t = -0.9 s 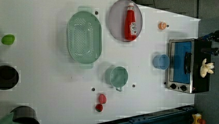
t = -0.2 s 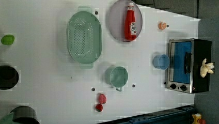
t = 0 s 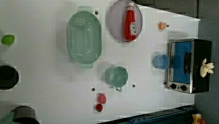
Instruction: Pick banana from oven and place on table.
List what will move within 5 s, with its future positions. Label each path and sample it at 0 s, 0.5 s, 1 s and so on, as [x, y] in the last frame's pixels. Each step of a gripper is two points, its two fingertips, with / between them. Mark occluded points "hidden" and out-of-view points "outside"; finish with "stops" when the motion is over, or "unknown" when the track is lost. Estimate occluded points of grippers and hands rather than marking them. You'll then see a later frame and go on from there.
peeled toy banana: [206, 69] [206, 69] [206, 69] [206, 70] [206, 70] hidden hidden hidden [182, 64] [158, 68] [153, 68]
black robot gripper: outside outside [210, 69]/[218, 74] [206, 67]/[212, 74] [204, 66]/[209, 73] outside outside outside [177, 62]/[182, 66] [153, 67]/[160, 71] [149, 67]/[155, 71]

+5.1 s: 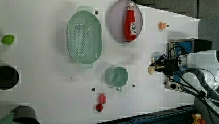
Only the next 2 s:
peeled toy banana: [153, 67] [156, 66] [135, 69] [133, 69] [132, 70]
black robot gripper: [149, 66]/[155, 70] [151, 61]/[158, 71] [162, 63]/[171, 76] outside outside

